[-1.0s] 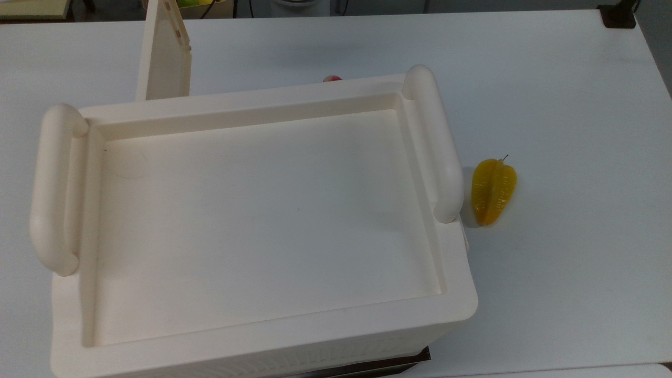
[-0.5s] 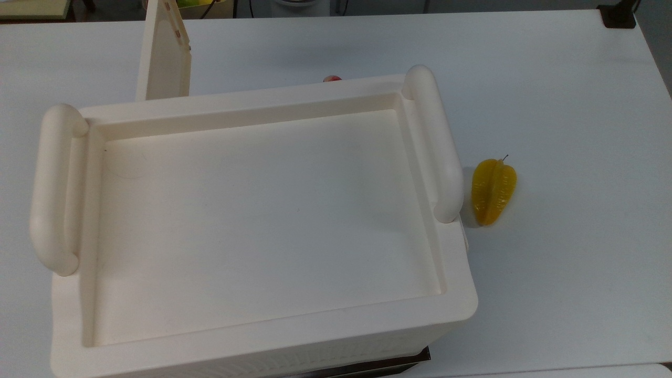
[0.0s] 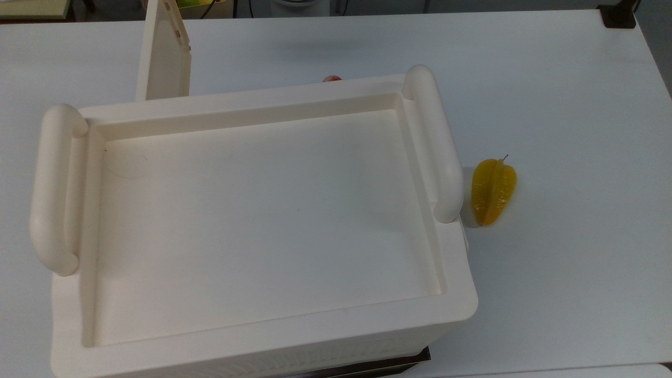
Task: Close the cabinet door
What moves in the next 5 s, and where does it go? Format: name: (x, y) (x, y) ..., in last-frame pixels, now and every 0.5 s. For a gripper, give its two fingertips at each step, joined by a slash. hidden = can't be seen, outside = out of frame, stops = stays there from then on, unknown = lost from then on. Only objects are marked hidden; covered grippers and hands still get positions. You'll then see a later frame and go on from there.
white cabinet door: (164, 79) (164, 79) (164, 79) (164, 79) (174, 78) (201, 81) (218, 88) (240, 101) (262, 129) (265, 139) (265, 142)
black robot gripper: outside outside outside outside (138, 51)/(144, 49) (201, 59)/(207, 57) (240, 66)/(247, 64) (275, 80)/(281, 78) (316, 109)/(322, 108) (334, 119)/(340, 118) (328, 121)/(334, 120)

